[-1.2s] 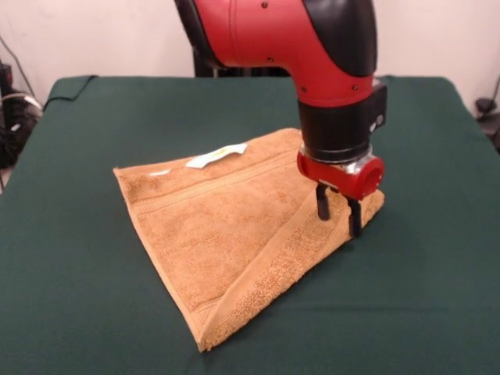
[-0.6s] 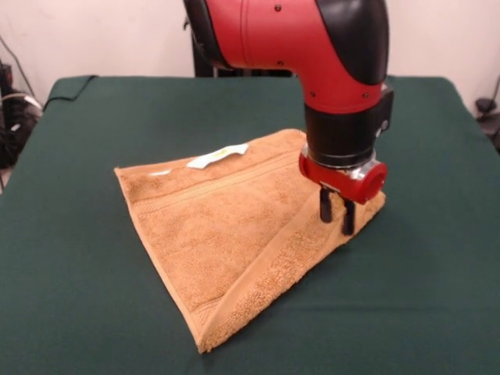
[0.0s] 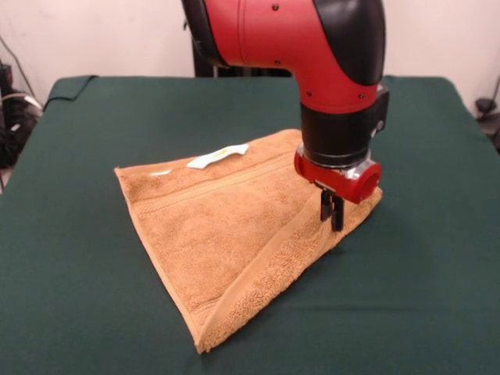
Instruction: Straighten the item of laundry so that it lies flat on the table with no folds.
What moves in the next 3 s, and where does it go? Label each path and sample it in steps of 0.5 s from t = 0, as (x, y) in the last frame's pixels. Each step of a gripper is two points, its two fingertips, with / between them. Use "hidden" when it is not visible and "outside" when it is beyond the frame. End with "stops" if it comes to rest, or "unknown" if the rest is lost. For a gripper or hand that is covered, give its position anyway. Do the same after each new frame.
gripper: (335, 229)/(335, 229) (333, 225)/(333, 225) (334, 226)/(334, 226) (335, 230)/(335, 230) (337, 236)/(337, 236) (340, 239)/(340, 239) (345, 240)/(345, 240)

